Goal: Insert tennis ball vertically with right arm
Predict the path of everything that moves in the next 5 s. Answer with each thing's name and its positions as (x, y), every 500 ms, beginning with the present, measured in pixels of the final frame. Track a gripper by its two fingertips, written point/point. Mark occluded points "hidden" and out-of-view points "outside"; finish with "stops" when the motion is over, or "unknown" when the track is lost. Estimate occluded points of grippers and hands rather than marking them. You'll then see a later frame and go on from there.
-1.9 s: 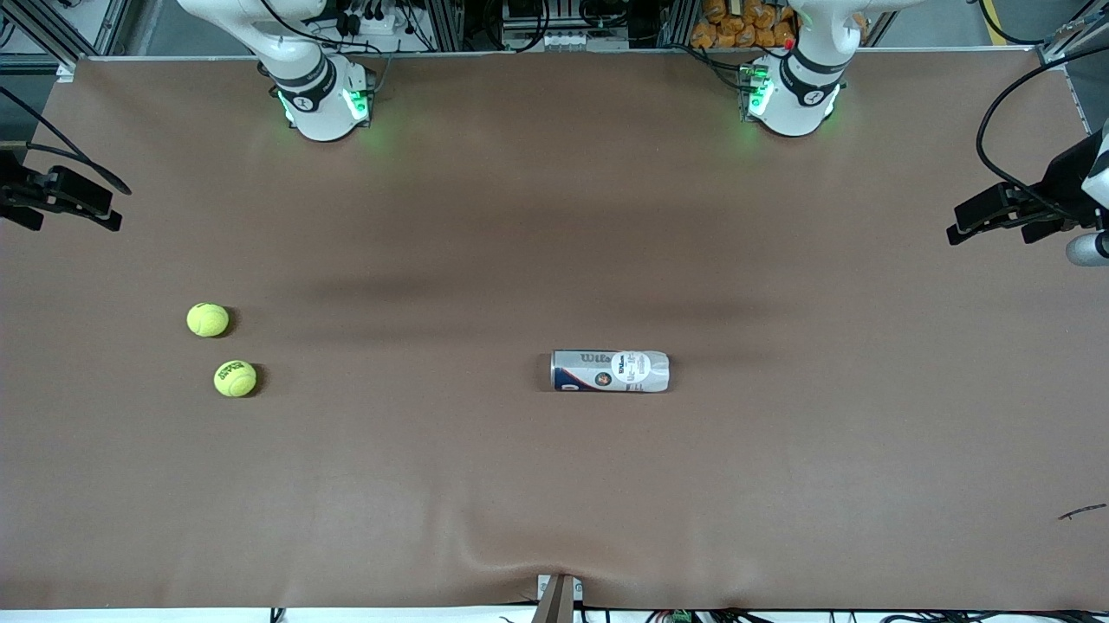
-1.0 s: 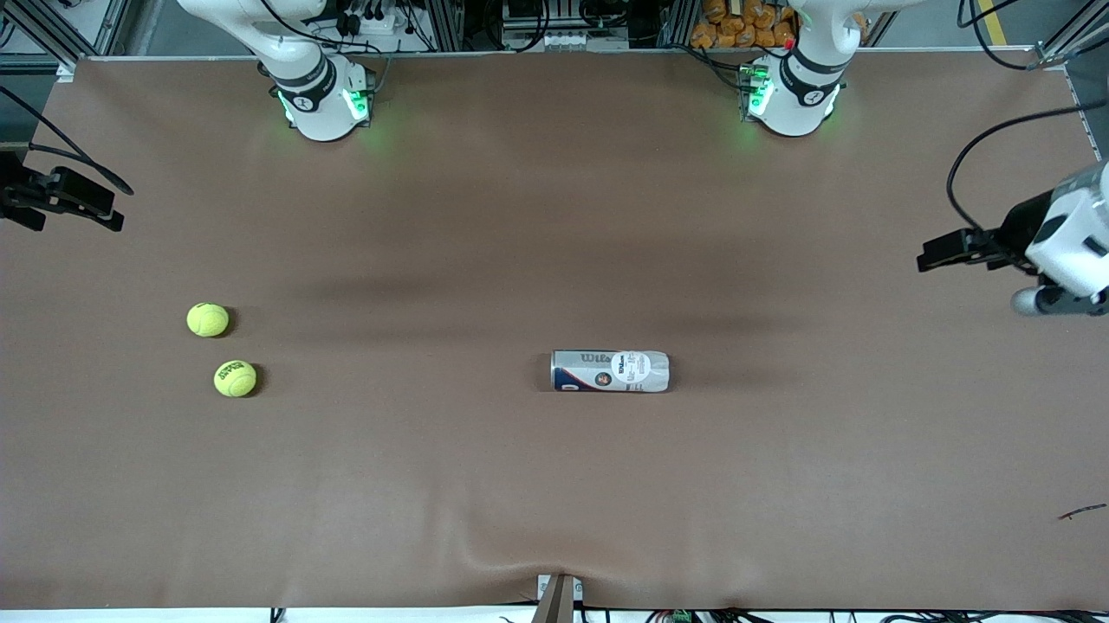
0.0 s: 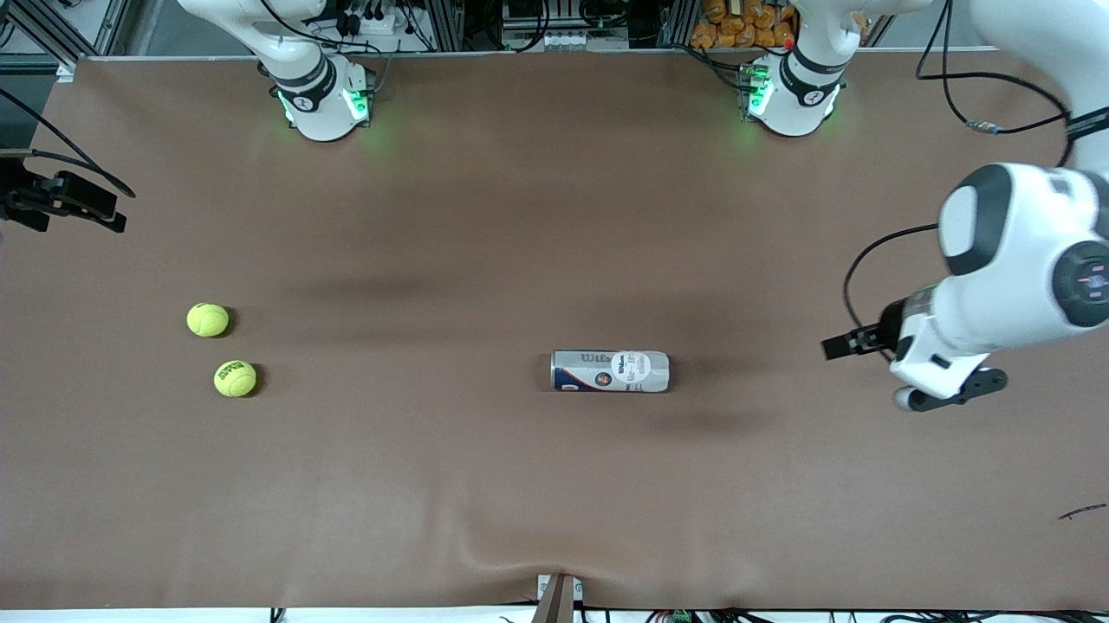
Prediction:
robot's left gripper: (829, 350)/(883, 336) (753, 365)/(797, 330) (692, 366)/(723, 323) (634, 361)/(656, 317) (662, 386)/(673, 340) (640, 398)/(648, 352) (616, 391)/(622, 347) (606, 393)/(610, 348) (608, 393)/(611, 349) (610, 392)/(614, 350) (610, 388)/(614, 358)
robot's right gripper: (51, 225)/(122, 226) (56, 233)/(125, 234) (66, 253)/(132, 255) (87, 296)/(145, 301) (114, 327)/(167, 333) (163, 374)/(210, 380) (191, 377)/(236, 382) (204, 373)/(247, 379) (210, 372)/(252, 378) stops

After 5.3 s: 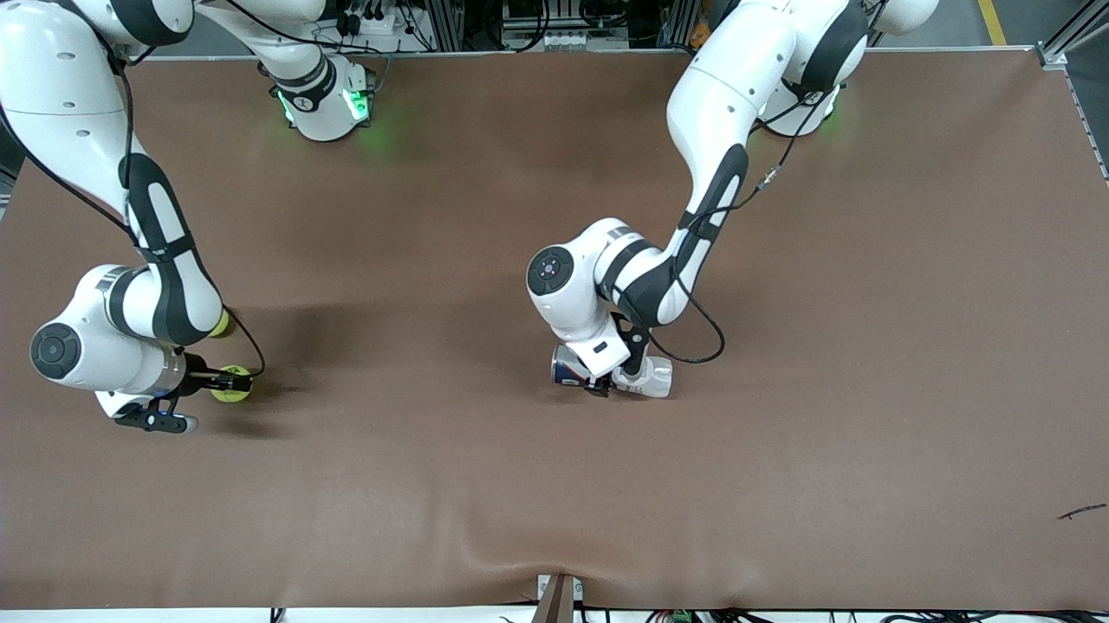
yellow tennis ball: (230, 382) (220, 387) (209, 393) (200, 392) (199, 377) (254, 368) (310, 360) (376, 341) (440, 312) (467, 311) (499, 302)
clear tennis ball can with label: (612, 372) (591, 359) (570, 346) (551, 336) (535, 337) (532, 336) (529, 335) (523, 335) stops
robot's left gripper: (610, 386)/(617, 361) (590, 375)/(600, 345) (568, 367)/(577, 333) (544, 366)/(552, 328) (533, 373)/(538, 332) (538, 377)/(542, 339) (523, 363)/(525, 330) (511, 359)/(511, 328) stops
robot's right gripper: (215, 381)/(245, 385) (203, 394)/(234, 398) (181, 404)/(215, 406) (190, 388)/(225, 391) (180, 371)/(216, 380) (209, 368)/(237, 384) (275, 359)/(303, 381) (368, 331)/(398, 353) (427, 300)/(456, 325) (447, 299)/(471, 328) (499, 282)/(525, 309)

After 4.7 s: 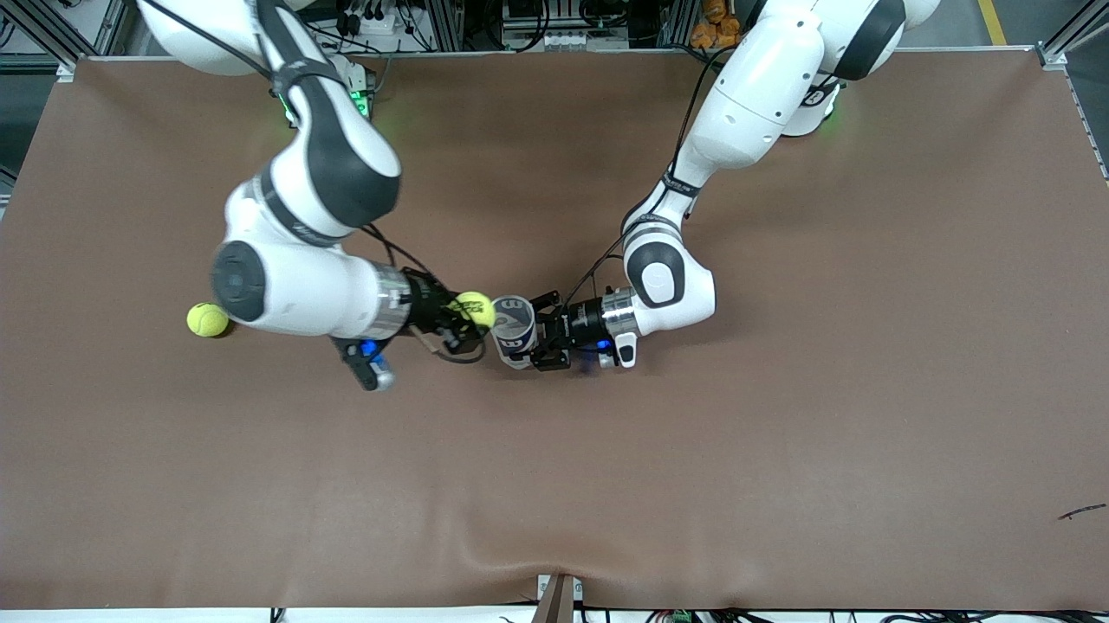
yellow tennis ball: (473, 313) (512, 297) (513, 302) (511, 309) stops
yellow tennis ball: (208, 320) (208, 320) (208, 320) (208, 320) (208, 320) (208, 320) (208, 320) (209, 320) (210, 325) (201, 362) (185, 407)
robot's right gripper: (462, 299)/(487, 328) (501, 283)/(527, 309) (491, 290)/(519, 317) (487, 287)/(524, 323) (386, 305)/(425, 344) (229, 336)/(275, 365) (184, 327)/(227, 343) (180, 306)/(219, 319) (201, 303)/(232, 313) (196, 323)/(218, 328) (179, 358)/(206, 363)

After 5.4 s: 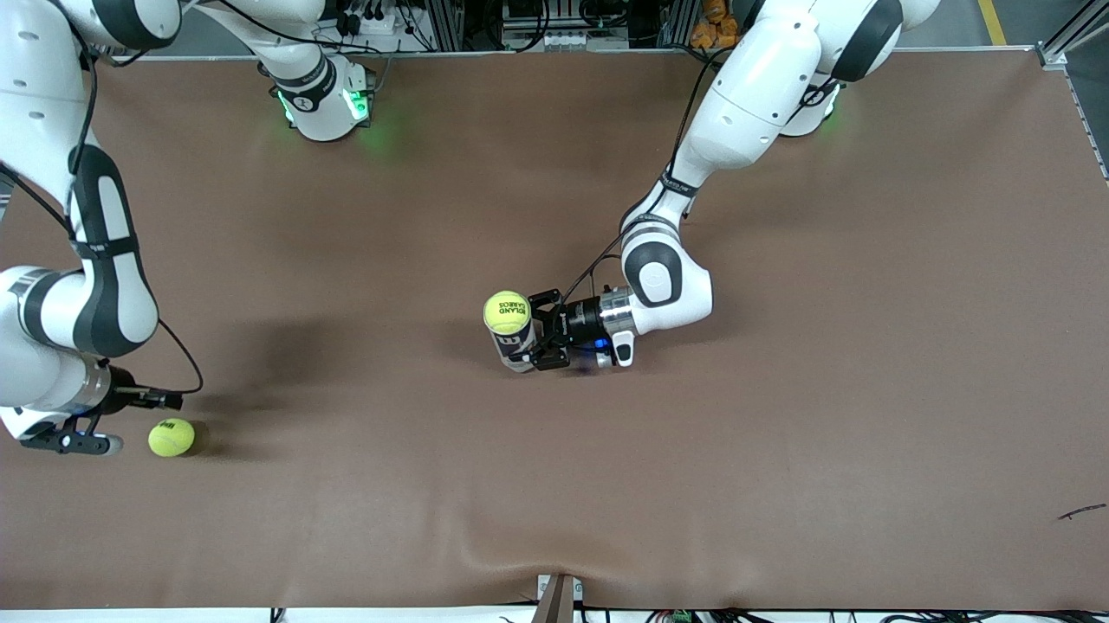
yellow tennis ball: (172, 438) (171, 454) (172, 461) (173, 464) (175, 460) (180, 453) (190, 445) (218, 430) (342, 371) (492, 294) (503, 285)
robot's right gripper: (146, 402)/(176, 406) (143, 447)/(174, 450) (142, 469)/(173, 472) (146, 471)/(176, 477) (148, 469)/(176, 477) (174, 457)/(204, 465) (186, 454)/(209, 460) (212, 438)/(237, 445) (341, 375)/(369, 385) (482, 292)/(510, 306) (489, 280)/(516, 295)

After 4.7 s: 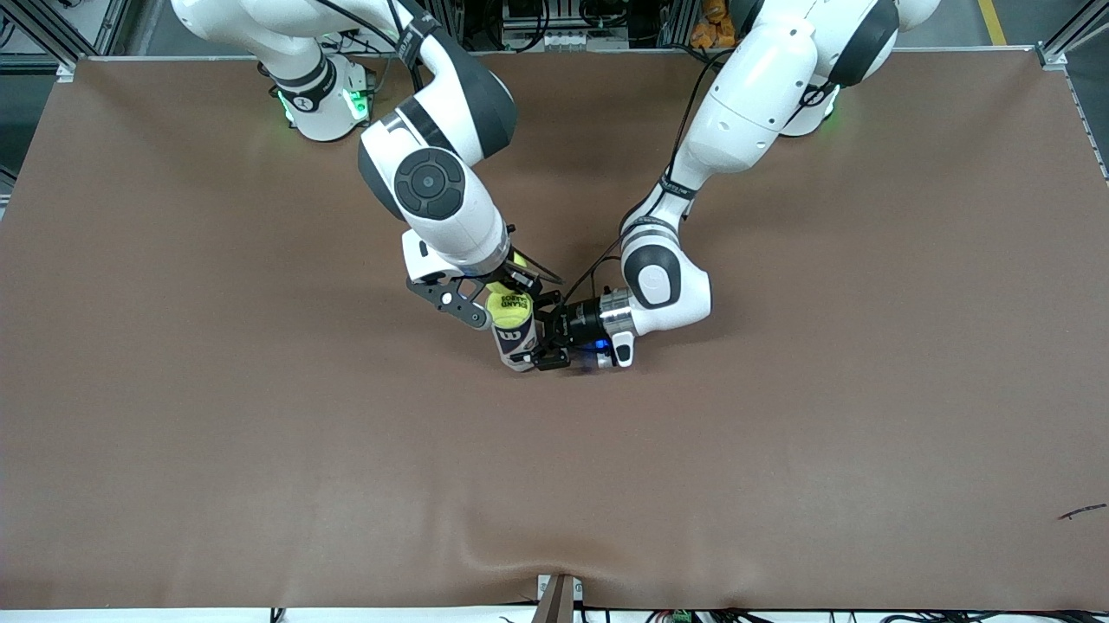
yellow tennis ball: (509, 308) (512, 321) (516, 346) stops
yellow tennis ball: (506, 275) (501, 293) (504, 301) (509, 311) (509, 315) (509, 318) (510, 322) stops
robot's left gripper: (511, 358)/(509, 323) (511, 358)/(509, 323) (511, 358)/(509, 323) (513, 359)/(510, 324) (512, 357)/(509, 323) (512, 358)/(510, 323) (512, 358)/(510, 322) (515, 362)/(512, 320) (516, 364)/(514, 322) (519, 366)/(520, 324) (534, 377)/(535, 333)
robot's right gripper: (493, 273)/(520, 288) (486, 289)/(511, 305) (491, 297)/(516, 312) (496, 305)/(523, 321) (489, 299)/(532, 325) (486, 296)/(530, 322) (482, 289)/(526, 315) (436, 306)/(485, 332) (328, 329)/(383, 343) (189, 312)/(244, 313) (114, 247)/(173, 239)

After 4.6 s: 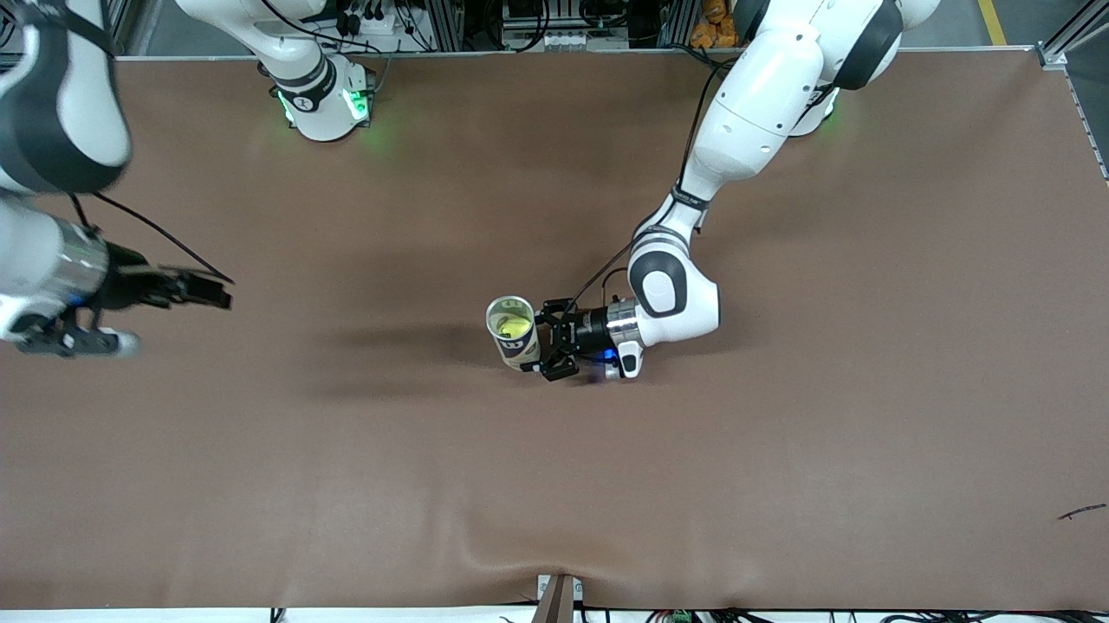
robot's left gripper: (521, 367)/(522, 325) (537, 378)/(539, 335) (561, 385)/(565, 337) (605, 380)/(615, 333) (656, 376)/(672, 331) (710, 375)/(732, 333) (754, 380)/(785, 343) (804, 387)/(847, 354) (830, 375)/(881, 348) (834, 327)/(895, 310) (850, 317)/(912, 303)
robot's right gripper: (174, 302)/(229, 303) (102, 238)/(163, 230) (59, 207)/(127, 203) (48, 188)/(116, 193) (34, 197)/(103, 202) (32, 190)/(103, 197) (22, 184)/(94, 192) stops

